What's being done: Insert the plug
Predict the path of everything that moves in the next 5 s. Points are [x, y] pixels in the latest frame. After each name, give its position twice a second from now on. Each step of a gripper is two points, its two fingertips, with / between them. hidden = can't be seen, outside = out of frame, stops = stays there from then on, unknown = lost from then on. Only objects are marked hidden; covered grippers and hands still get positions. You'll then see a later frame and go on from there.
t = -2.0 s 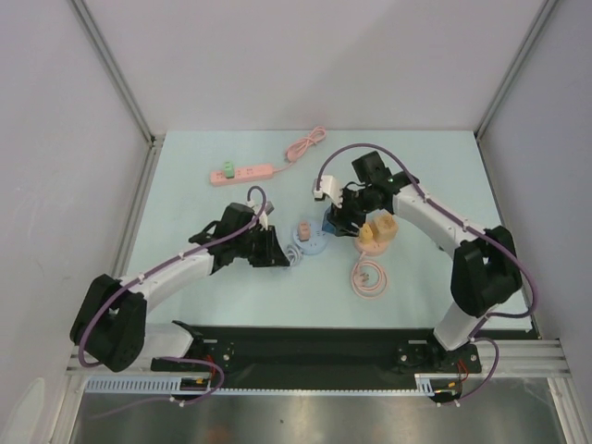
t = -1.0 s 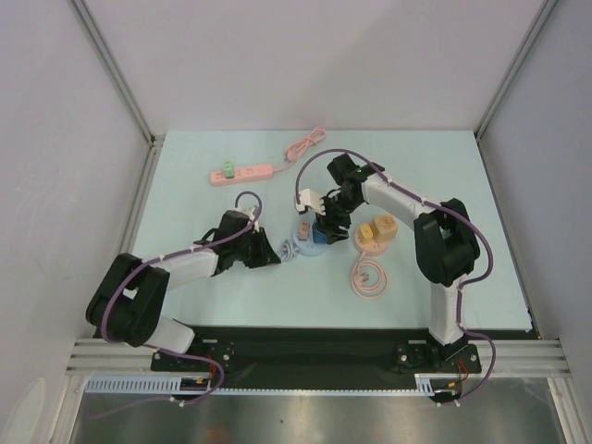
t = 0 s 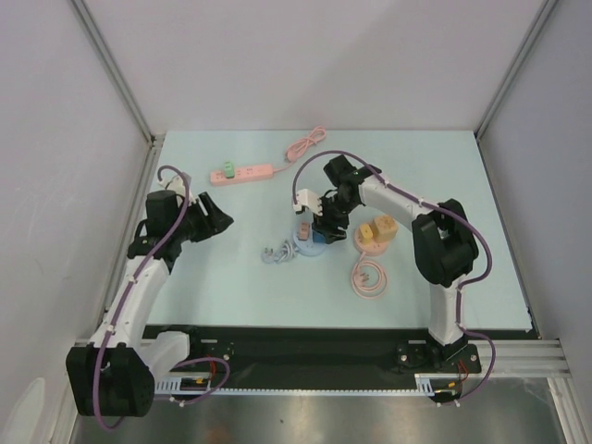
blue cube adapter: [321, 232] [320, 233] [317, 234] [315, 229] [320, 218] [324, 213] stops
round light blue socket: [310, 239] [310, 239] [308, 238] [307, 234] [312, 222] stops
dark green cube adapter: hidden hidden hidden [451, 240] hidden hidden [451, 240] [451, 237] [450, 230] [450, 222] [346, 198]
robot's left gripper: [215, 226]/[231, 219] [217, 228]/[234, 222] [217, 228]/[234, 223] [218, 230]/[236, 224] [221, 230]/[240, 225] [227, 230]/[246, 227] [252, 238]/[272, 243] [253, 237]/[273, 245] [253, 239]/[272, 246] [235, 226]/[262, 230] [245, 221]/[265, 225]
robot's right gripper: [327, 242]/[326, 225] [326, 242]/[325, 225] [324, 244]/[324, 227] [321, 241]/[323, 224] [328, 231]/[334, 210] [335, 205]/[352, 180] [397, 181]/[428, 187] [443, 228]/[475, 239] [445, 237]/[472, 242] [446, 221]/[465, 225] [353, 192]/[368, 190]

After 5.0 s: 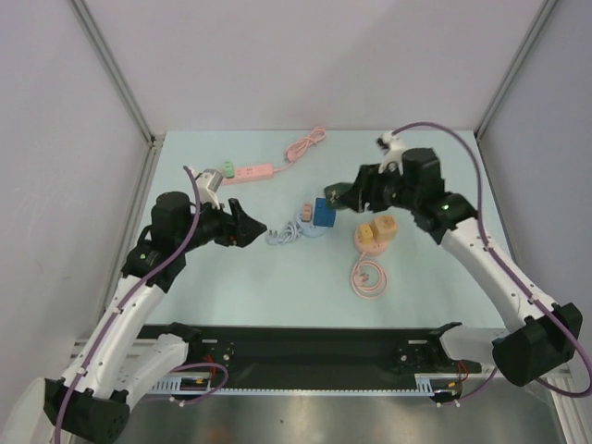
dark green cube adapter: [338, 196] [313, 221] [297, 229] [289, 236] [289, 238] [289, 239] [290, 232] [290, 227] stops
robot's left gripper: [245, 222]/[265, 226] [262, 234]/[274, 243] [273, 230]/[279, 241] [277, 228]/[279, 241] [281, 234]/[283, 239] [283, 238]/[284, 241] [283, 235]/[287, 234] [282, 232]/[287, 229] [279, 235]/[285, 231] [279, 235]/[284, 231] [276, 213]/[283, 218]
robot's right gripper: [343, 198]/[358, 195] [316, 224]/[323, 219] [305, 229]/[306, 221] [296, 238]/[295, 230] [294, 238]/[294, 231] [295, 239]/[296, 233] [298, 231]/[311, 215] [298, 249]/[312, 217] [283, 255]/[298, 224] [278, 244]/[291, 219] [289, 222]/[297, 206]

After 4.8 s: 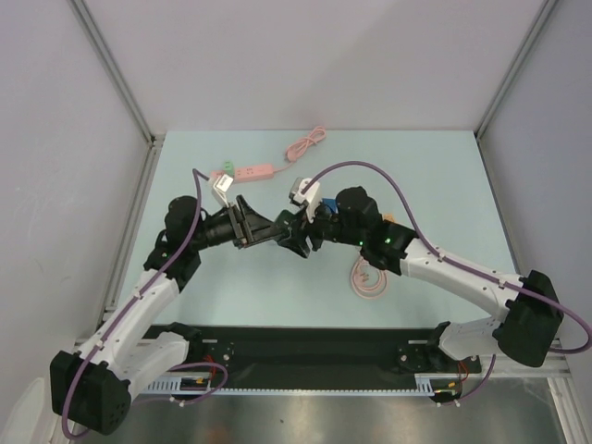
dark green cube adapter: [288, 226] [298, 227] [302, 233] [296, 239] [297, 233] [298, 224] [290, 222] [284, 215] [279, 210] [275, 208] [278, 214]
robot's left gripper: [277, 233]/[285, 228] [282, 210]/[280, 219] [292, 228]/[282, 238] [298, 235]/[287, 244] [279, 201]/[285, 228] [277, 203]/[289, 233] [281, 214]/[290, 243] [275, 205]/[280, 230] [273, 199]/[276, 218] [269, 197]/[272, 210] [274, 204]/[279, 214]
robot's right gripper: [279, 239]/[289, 221] [294, 232]/[294, 211] [303, 252]/[297, 223] [292, 258]/[284, 229] [297, 242]/[293, 216] [296, 237]/[292, 215] [285, 235]/[281, 216] [281, 226]/[278, 208] [276, 220]/[274, 203] [271, 216]/[269, 201] [280, 218]/[275, 204]

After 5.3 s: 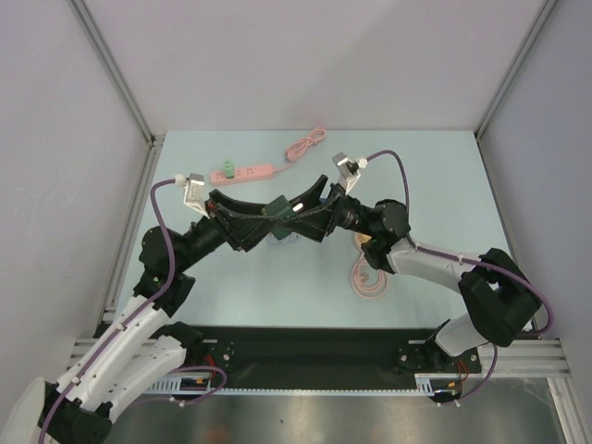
dark green cube adapter: [280, 217] [282, 218] [278, 213] [259, 191] [211, 173] [207, 169] [209, 169] [212, 167] [221, 156] [231, 144] [240, 146]
robot's left gripper: [274, 207]/[280, 216] [278, 207]/[284, 218] [277, 206]/[280, 216] [251, 179]/[265, 184] [200, 171]/[219, 167] [199, 158]/[215, 155] [204, 169]/[219, 165] [205, 168]/[220, 163] [206, 167]/[222, 162] [197, 155]/[213, 150] [239, 145]/[256, 141]
robot's right gripper: [282, 220]/[277, 207] [284, 222]/[280, 211] [281, 220]/[277, 209] [303, 211]/[301, 200] [311, 213]/[323, 204] [313, 230]/[329, 223] [311, 232]/[327, 226] [310, 237]/[326, 229] [310, 237]/[326, 230] [309, 237]/[327, 229] [312, 241]/[330, 235]

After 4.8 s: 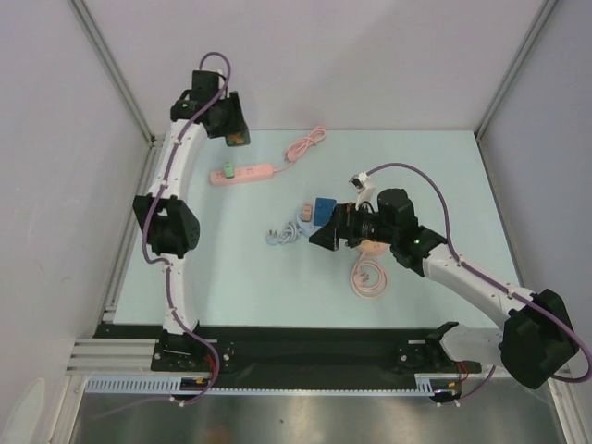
dark green cube adapter: [237, 136] [245, 163] [246, 163] [238, 158] [228, 194] [233, 201] [234, 202] [234, 201] [228, 199] [224, 190] [226, 189]
pink power strip: [241, 174] [241, 174] [241, 174] [241, 174] [241, 174] [241, 174] [241, 173] [242, 174] [236, 184] [230, 192] [231, 193]
robot's left gripper: [227, 133]/[244, 129] [238, 162]/[254, 159] [239, 163]/[255, 160] [234, 157]/[251, 153] [211, 183]/[228, 177] [222, 200]/[237, 194] [223, 201]/[239, 195] [223, 199]/[239, 194] [220, 203]/[237, 198] [218, 184]/[236, 185] [223, 179]/[238, 187]
robot's right gripper: [310, 239]/[328, 233] [314, 241]/[333, 235] [315, 242]/[333, 235] [313, 191]/[326, 190] [281, 163]/[281, 163] [279, 170]/[279, 170] [274, 162]/[275, 162] [275, 167]/[276, 167] [268, 184]/[269, 184] [260, 204]/[260, 204] [271, 182]/[281, 182]

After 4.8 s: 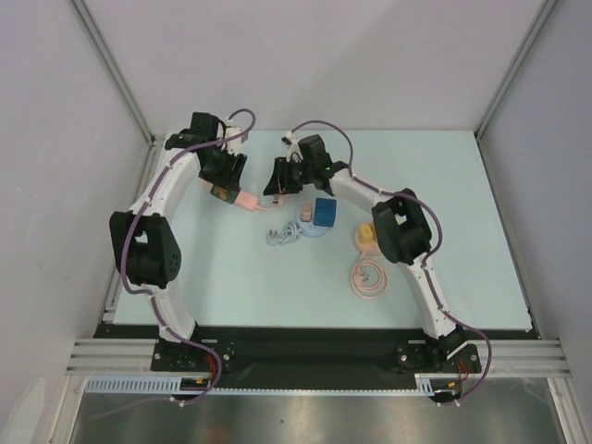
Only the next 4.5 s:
robot's right gripper: [265, 193]/[272, 193] [315, 169]/[328, 173] [327, 163]/[338, 169] stops

